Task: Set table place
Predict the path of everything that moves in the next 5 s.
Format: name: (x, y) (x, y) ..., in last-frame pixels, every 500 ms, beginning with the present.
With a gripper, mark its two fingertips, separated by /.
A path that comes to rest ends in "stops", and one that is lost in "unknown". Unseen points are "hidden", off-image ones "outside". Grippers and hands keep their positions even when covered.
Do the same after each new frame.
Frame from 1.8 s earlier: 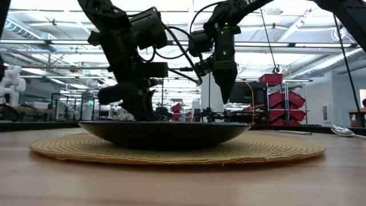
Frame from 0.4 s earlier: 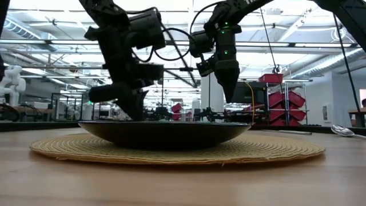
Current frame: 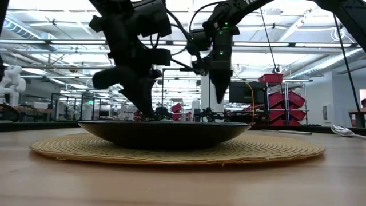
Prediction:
robot's left gripper: (150, 116)/(150, 116) (140, 114)/(140, 114) (139, 111)/(139, 111) (139, 111)/(139, 111) (134, 113)/(134, 113) (131, 118)/(131, 118) (135, 118)/(132, 119) (133, 126)/(129, 128) (135, 126)/(132, 128) (132, 131)/(132, 131) (140, 119)/(140, 119)
robot's right gripper: (219, 103)/(219, 104) (211, 121)/(211, 121) (207, 129)/(207, 129) (214, 126)/(214, 126) (225, 122)/(225, 122) (226, 90)/(226, 90) (227, 89)/(228, 90) stops

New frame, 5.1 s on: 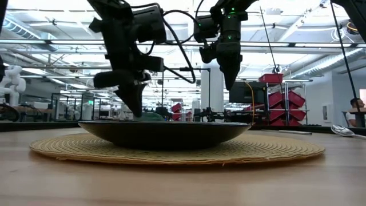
robot's left gripper: (140, 116)/(140, 116) (123, 118)/(123, 118) (126, 119)/(126, 119) (123, 127)/(117, 129) (135, 107)/(130, 110) (141, 111)/(138, 113) (146, 111)/(145, 113) (142, 126)/(141, 127) (145, 124)/(144, 126) stops
robot's right gripper: (229, 89)/(229, 91) (230, 89)/(231, 91) (230, 89)/(231, 91) (231, 89)/(231, 91) (213, 99)/(214, 103) (204, 120)/(206, 121) (204, 117)/(206, 118) (202, 117)/(204, 118) (203, 118)/(205, 120) (202, 124)/(203, 125) (204, 128)/(205, 129)

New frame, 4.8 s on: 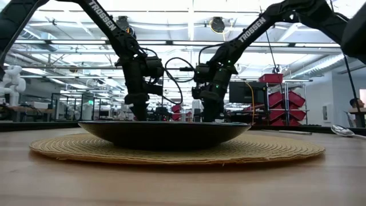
green cloth napkin: hidden hidden hidden (185, 110) (193, 105) (193, 105) (193, 105) (193, 105) (184, 100) (170, 90) (168, 85)
robot's left gripper: (145, 124)/(144, 126) (145, 125)/(145, 125) (150, 104)/(150, 104) (141, 70)/(141, 70) (151, 95)/(150, 95) (157, 93)/(155, 95) (156, 100)/(154, 102) (158, 100)/(157, 101) (155, 95)/(155, 95) (144, 48)/(144, 48) (140, 48)/(140, 48)
robot's right gripper: (204, 127)/(206, 128) (203, 128)/(203, 128) (202, 105)/(202, 105) (200, 70)/(200, 70) (203, 70)/(203, 70) (205, 70)/(205, 70) (205, 70)/(205, 70) (205, 70)/(205, 70) (204, 71)/(204, 71) (205, 48)/(205, 48) (205, 46)/(205, 46)

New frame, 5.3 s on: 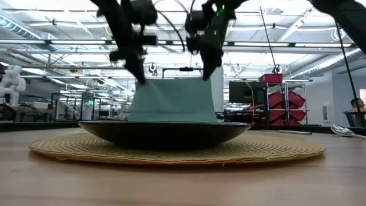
green cloth napkin: (173, 106) (175, 114) (176, 114) (174, 117) (174, 121) (176, 123) stops
robot's left gripper: (144, 83)/(144, 83) (142, 104)/(142, 104) (140, 105)/(140, 105) (139, 105)/(139, 105) (131, 119)/(131, 119) (131, 119)/(131, 119) (131, 119)/(131, 119) (129, 118)/(128, 119) (136, 98)/(134, 100) (117, 108)/(116, 108) (129, 109)/(133, 104)
robot's right gripper: (206, 80)/(206, 80) (207, 97)/(207, 97) (215, 99)/(215, 99) (214, 105)/(214, 105) (216, 112)/(216, 112) (222, 119)/(222, 119) (222, 119)/(222, 119) (223, 117)/(224, 122) (224, 103)/(225, 108) (251, 107)/(252, 108) (227, 110)/(231, 116)

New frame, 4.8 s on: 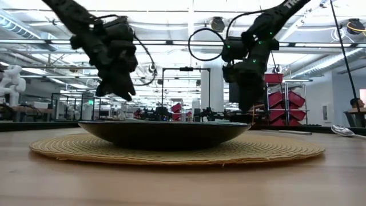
green cloth napkin: (176, 126) (176, 126) (176, 125) (176, 125) (176, 126) (176, 126) (176, 126) (176, 126) (177, 123) (177, 120) (166, 104)
robot's left gripper: (131, 100)/(133, 95) (133, 117)/(138, 112) (136, 128)/(141, 123) (138, 133)/(143, 128) (141, 125)/(145, 120) (137, 126)/(141, 122) (132, 130)/(137, 127) (139, 126)/(143, 122) (140, 133)/(142, 131) (149, 112)/(149, 112) (135, 82)/(135, 82)
robot's right gripper: (241, 110)/(243, 115) (227, 115)/(232, 122) (224, 114)/(229, 121) (221, 113)/(228, 121) (220, 120)/(228, 129) (220, 120)/(227, 129) (220, 124)/(228, 132) (216, 126)/(224, 134) (218, 128)/(220, 131) (209, 112)/(209, 112) (196, 83)/(196, 83)

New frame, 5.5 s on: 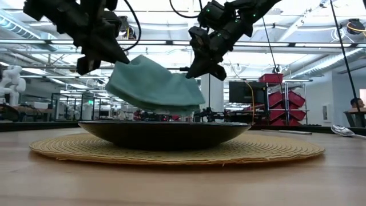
green cloth napkin: (154, 88) (133, 80) (99, 80) (74, 87) (67, 98) (63, 110) (62, 125) (54, 130) stops
robot's left gripper: (127, 63)/(127, 63) (114, 42)/(114, 42) (83, 38)/(83, 38) (61, 48)/(61, 48) (60, 43)/(60, 42) (56, 15)/outside outside outside (83, 15)/(77, 0) (79, 86)/(80, 80) (39, 120)/(38, 118)
robot's right gripper: (188, 79)/(188, 79) (167, 72)/(167, 72) (140, 79)/(140, 79) (122, 95)/(122, 95) (121, 97)/(121, 97) (120, 96)/(120, 96) (116, 104)/(116, 104) (117, 104)/(120, 107) (141, 59)/(146, 66) (180, 5)/(183, 12) (186, 9)/(190, 15)

